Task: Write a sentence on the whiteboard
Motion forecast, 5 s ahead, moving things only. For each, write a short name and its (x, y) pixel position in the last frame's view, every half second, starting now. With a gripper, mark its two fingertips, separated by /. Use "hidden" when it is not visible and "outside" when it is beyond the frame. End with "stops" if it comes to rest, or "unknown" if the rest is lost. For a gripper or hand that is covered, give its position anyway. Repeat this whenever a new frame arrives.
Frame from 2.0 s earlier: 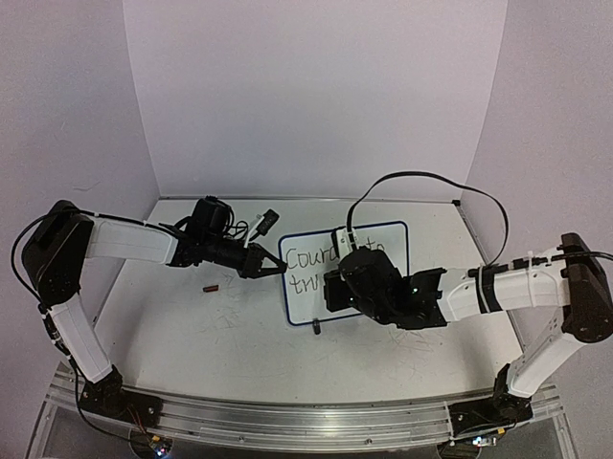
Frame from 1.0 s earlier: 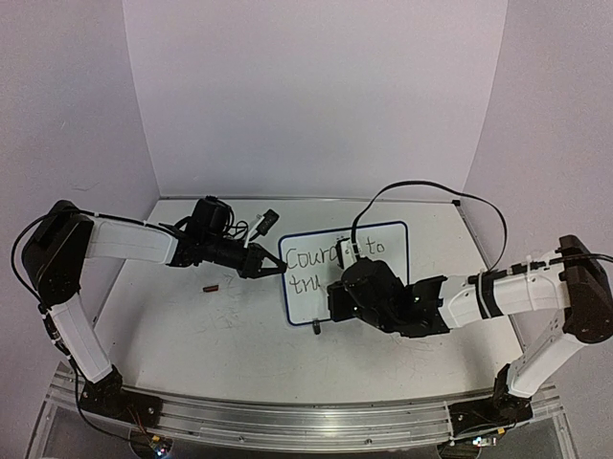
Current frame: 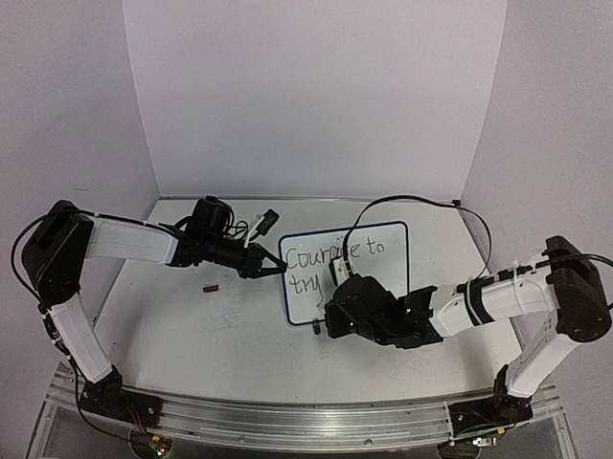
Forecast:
whiteboard marker: (330, 312) (337, 293) (346, 287) (349, 282) (350, 282) (350, 285) (352, 285) (352, 284) (348, 285) stops
robot's right gripper: (328, 306)/(331, 305) (337, 289)/(339, 289) (344, 285)/(347, 284) (348, 279)/(350, 278) (355, 281)/(358, 280) (348, 283)/(351, 283) (350, 282)/(353, 282) (350, 282)/(353, 282) (345, 280)/(347, 280) (344, 285)/(347, 285) (346, 287)/(348, 287)

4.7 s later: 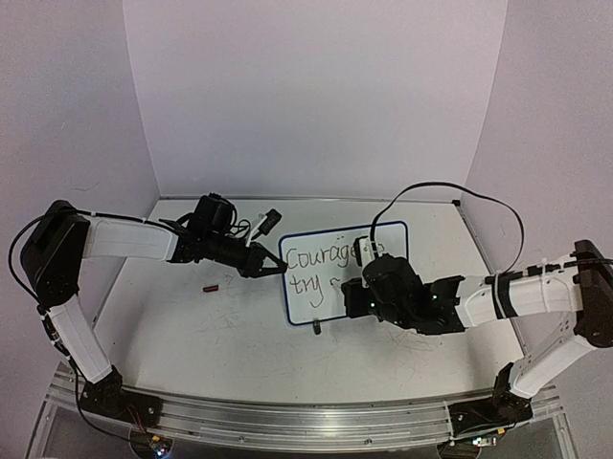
whiteboard marker: (347, 289) (350, 289) (352, 289) (353, 286) (353, 286) (353, 286) (353, 286) (354, 286) (354, 288) (356, 285) (359, 283)
robot's right gripper: (345, 286)/(347, 286) (348, 287)/(351, 287) (349, 286)/(352, 285) (351, 283)/(354, 282) (351, 282)/(354, 282) (351, 282)/(354, 282) (352, 282)/(354, 281) (352, 281)/(354, 281) (351, 283)/(354, 282) (353, 285)/(355, 285) (357, 278)/(360, 278)

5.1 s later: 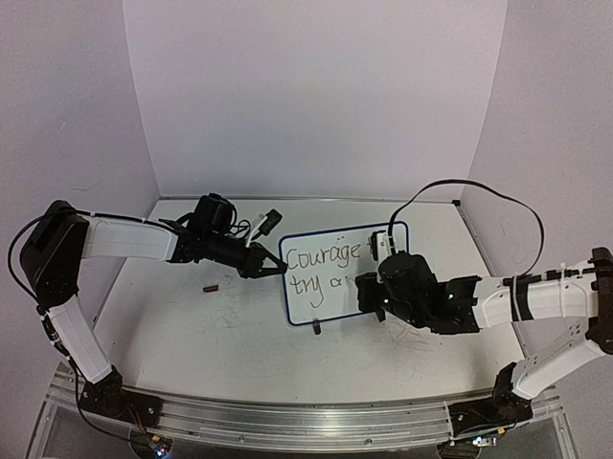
robot's right gripper: (358, 280)/(361, 279) (360, 281)/(363, 281) (359, 281)/(362, 280) (355, 283)/(358, 283) (356, 284)/(358, 284) (359, 286)/(361, 286) (361, 279)/(363, 278) (360, 279)/(363, 279) (361, 287)/(364, 287) (359, 292)/(361, 291) (357, 287)/(359, 286)

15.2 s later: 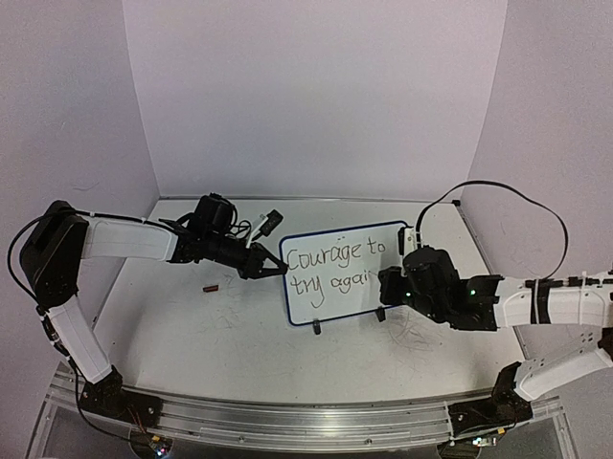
whiteboard marker: (383, 277) (383, 278) (382, 278) (383, 282) (382, 280) (384, 280) (386, 282) (388, 282) (391, 280) (394, 279) (396, 278)

